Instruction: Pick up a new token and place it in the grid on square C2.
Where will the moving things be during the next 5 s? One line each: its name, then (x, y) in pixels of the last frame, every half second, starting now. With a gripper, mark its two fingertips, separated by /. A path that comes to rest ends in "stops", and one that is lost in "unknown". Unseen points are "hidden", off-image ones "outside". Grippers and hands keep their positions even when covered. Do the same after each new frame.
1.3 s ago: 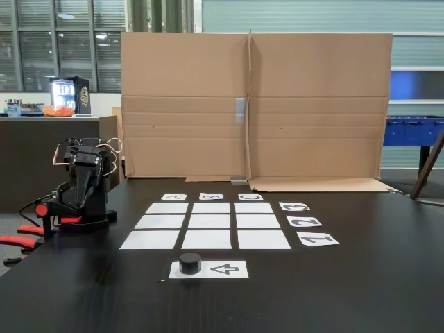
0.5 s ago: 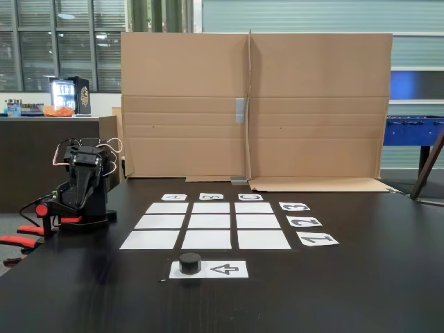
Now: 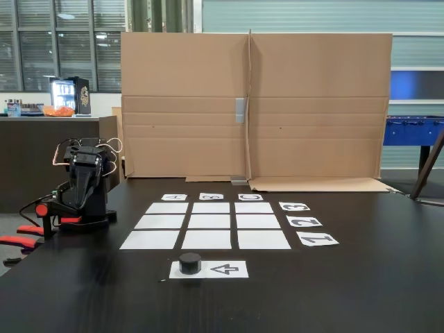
gripper: (77, 209)/(77, 209) (75, 210)/(76, 195) (90, 197)/(93, 178) (100, 183)/(107, 169) (103, 187)/(110, 178) (111, 203)/(120, 200) (134, 219)/(153, 221) (157, 231)/(182, 235) (175, 242)/(202, 252) (180, 249)/(207, 260) (182, 256)/(209, 267)

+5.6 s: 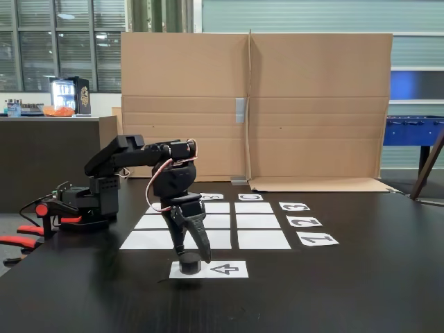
black cylindrical token: (190, 264) (187, 259) (185, 248) (192, 232) (213, 208) (231, 196) (241, 198) (251, 200) (254, 207) (255, 211) (252, 213)
gripper: (182, 258)/(207, 271) (183, 264)/(192, 268) (180, 263)/(187, 267) (190, 233)/(199, 234) (211, 209)/(222, 208) (229, 194)/(241, 192) (240, 192)/(251, 190) (246, 202)/(258, 200) (249, 208)/(260, 207) (251, 213)/(262, 211) (245, 215)/(256, 214)

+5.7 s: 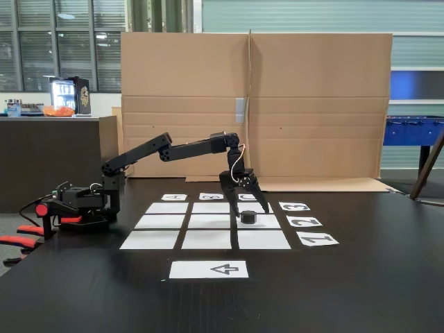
gripper: (239, 218)/(266, 217) (242, 210)/(273, 206) (240, 199)/(275, 188) (213, 179)/(239, 155) (146, 157)/(149, 138) (94, 161)/(94, 161) (80, 187)/(80, 187) (75, 206)/(75, 206) (74, 212)/(74, 212) (75, 215)/(75, 215) (79, 215)/(79, 215)

